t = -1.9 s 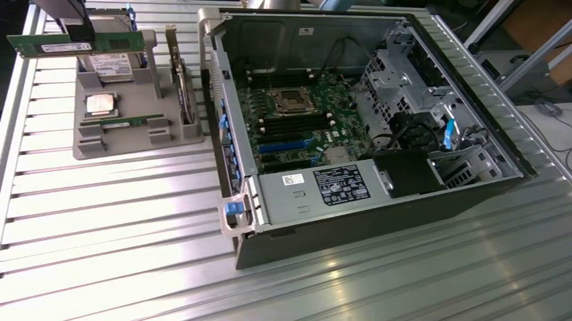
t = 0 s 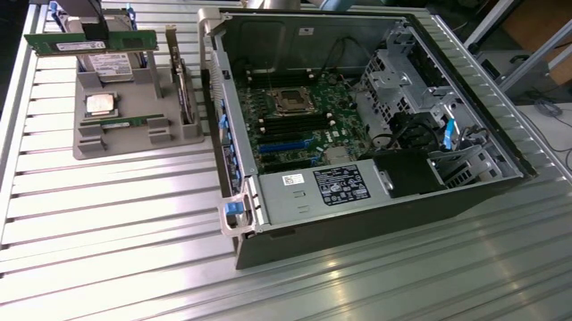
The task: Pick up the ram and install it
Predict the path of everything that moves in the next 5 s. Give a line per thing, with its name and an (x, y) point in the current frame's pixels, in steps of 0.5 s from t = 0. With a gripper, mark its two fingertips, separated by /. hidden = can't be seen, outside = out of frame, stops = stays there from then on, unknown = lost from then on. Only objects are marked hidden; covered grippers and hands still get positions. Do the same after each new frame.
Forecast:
green RAM stick: (92, 43) (101, 43) (109, 43) (117, 43) (124, 43) (132, 43) (141, 42) (148, 42) (153, 42) (158, 42) (164, 42)
black robot gripper: (97, 40)/(99, 35) (106, 40)/(108, 35) (115, 40)/(116, 35) (123, 40)/(124, 35) (130, 40)/(131, 35) (138, 40)/(139, 35) (147, 40)/(147, 35) (153, 40)/(154, 35) (158, 40)/(159, 35) (163, 40)/(164, 35) (169, 40)/(170, 35)

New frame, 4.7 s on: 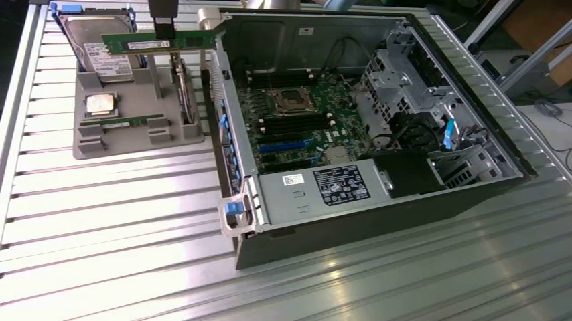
green RAM stick: (160, 42) (166, 42) (172, 42) (178, 42) (183, 42) (189, 42) (195, 42) (201, 42) (206, 42) (211, 42) (218, 42)
black robot gripper: (165, 40)/(166, 35) (172, 40)/(172, 35) (178, 40)/(178, 35) (184, 39)/(184, 35) (189, 39)/(189, 35) (196, 39)/(196, 35) (201, 39)/(201, 35) (207, 39)/(207, 35) (213, 39)/(213, 35) (217, 39)/(217, 35) (224, 39)/(224, 35)

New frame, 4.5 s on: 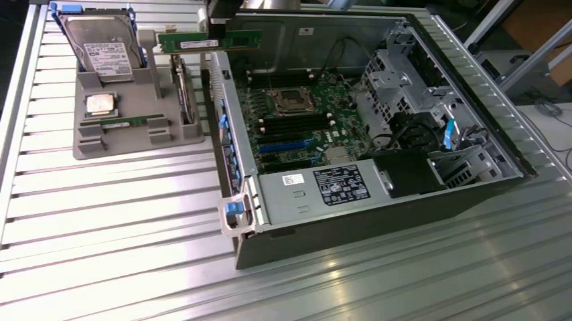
green RAM stick: (211, 42) (218, 42) (224, 42) (229, 41) (236, 41) (243, 41) (249, 41) (255, 41) (262, 41) (270, 41) (277, 41)
black robot gripper: (217, 39)/(217, 35) (224, 39)/(224, 35) (230, 39)/(229, 35) (235, 39)/(235, 35) (242, 39)/(242, 35) (249, 39)/(248, 35) (255, 39)/(254, 35) (262, 39)/(261, 35) (269, 39)/(268, 35) (277, 38)/(275, 35) (285, 38)/(283, 35)

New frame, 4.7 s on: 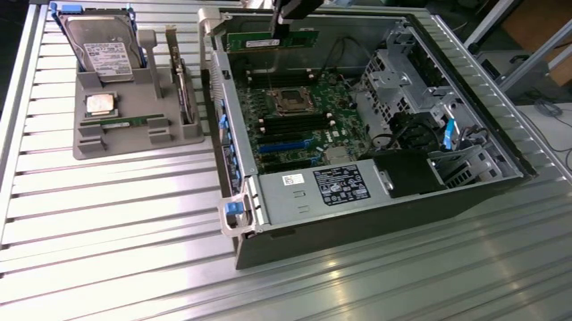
green RAM stick: (273, 41) (280, 41) (288, 41) (295, 41) (302, 41) (309, 41) (315, 41) (321, 41) (326, 41) (331, 41) (335, 41)
black robot gripper: (280, 38)/(278, 35) (288, 38)/(286, 35) (296, 38)/(294, 35) (303, 38)/(302, 35) (310, 38)/(309, 35) (317, 38)/(315, 35) (324, 38)/(322, 35) (330, 38)/(328, 35) (334, 38)/(332, 35) (339, 38)/(337, 35) (343, 38)/(341, 35)

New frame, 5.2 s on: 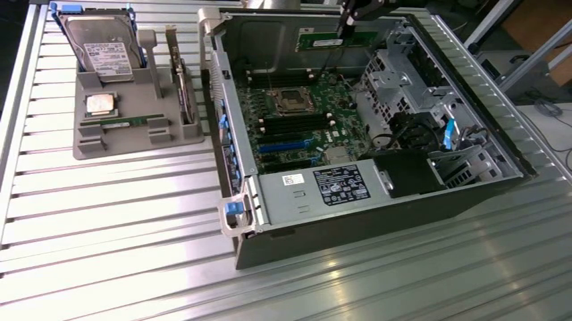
green RAM stick: (337, 41) (341, 41) (345, 41) (349, 41) (352, 41) (354, 41) (356, 41) (354, 43) (352, 44) (350, 46) (348, 48)
black robot gripper: (345, 38)/(343, 35) (349, 38)/(347, 35) (354, 38)/(352, 35) (358, 38)/(356, 35) (360, 38)/(358, 35) (363, 38)/(360, 35) (365, 38)/(362, 35) (363, 40)/(360, 36) (361, 42)/(358, 38) (359, 43)/(356, 40) (357, 45)/(355, 41)

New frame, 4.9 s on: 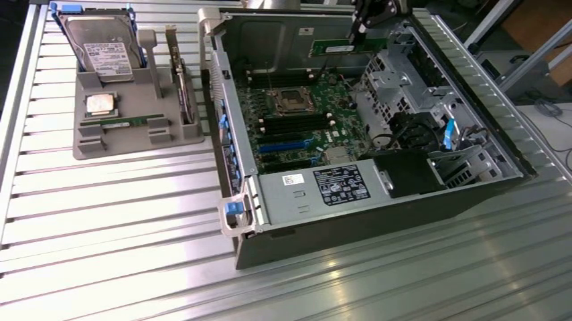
green RAM stick: (349, 47) (348, 49) (347, 51) (346, 53) (345, 55) (344, 56) (343, 58) (343, 59) (342, 61) stops
black robot gripper: (357, 45)/(355, 41) (356, 47)/(354, 43) (355, 48)/(353, 45) (354, 50)/(351, 47) (353, 52)/(351, 48) (353, 53)/(350, 50) (352, 55)/(350, 51) (351, 56)/(349, 53) (351, 58)/(348, 54) stops

